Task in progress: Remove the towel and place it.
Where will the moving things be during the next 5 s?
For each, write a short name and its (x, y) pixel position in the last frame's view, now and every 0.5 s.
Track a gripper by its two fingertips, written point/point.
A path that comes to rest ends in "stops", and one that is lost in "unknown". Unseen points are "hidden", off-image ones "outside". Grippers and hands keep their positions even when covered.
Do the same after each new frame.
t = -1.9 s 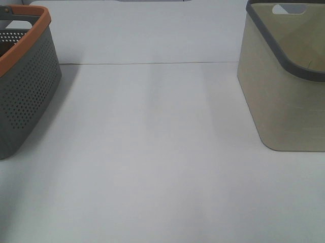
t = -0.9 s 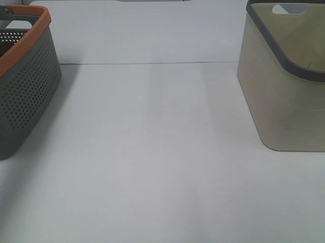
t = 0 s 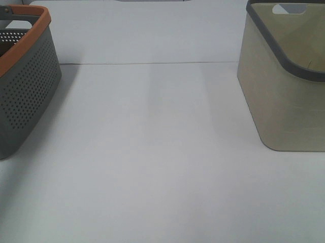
dark navy towel: hidden hidden hidden hidden hidden hidden hidden hidden (10, 33) (27, 16) (61, 22)

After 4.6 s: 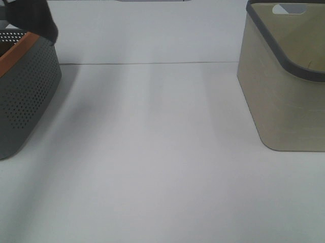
dark navy towel: (30, 13) (69, 24) (107, 36) (118, 41) (111, 43) (105, 44) (108, 48) (115, 46) (111, 48) stops
right gripper: outside outside outside outside outside (138, 89)/(139, 81) (127, 84)/(130, 76) (125, 83)/(128, 75) (117, 83)/(120, 74) (114, 78)/(118, 70) (113, 74)/(117, 67)

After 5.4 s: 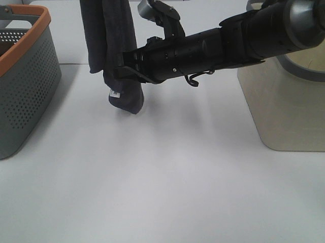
dark navy towel: (112, 48) (112, 42) (119, 33) (124, 44) (129, 55) (132, 54) (132, 28) (158, 67) (160, 101) (156, 110) (155, 121)
left gripper: outside outside outside outside outside outside outside (93, 44)/(93, 49) (96, 96)/(95, 102) (91, 131)/(90, 136) (89, 148)/(87, 154)
right gripper: (114, 74)/(116, 70) (144, 69)/(141, 63) (186, 26)/(183, 20) (198, 24)/(196, 19) (211, 22)/(208, 17) (219, 20)/(217, 16) outside (229, 64)/(226, 60) (230, 112)/(228, 107) (229, 142)/(226, 137) (229, 160)/(229, 157)

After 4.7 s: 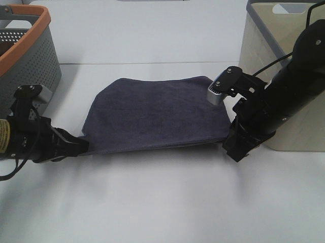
dark navy towel: (155, 115) (154, 126) (152, 136) (152, 141) stops
left gripper: (89, 144)/(87, 150) (89, 151)/(87, 158) (90, 158)/(87, 165) outside outside outside outside outside outside outside outside
right gripper: (230, 153)/(226, 148) (228, 166)/(231, 165) (226, 179)/(235, 181) outside outside outside outside outside outside outside outside

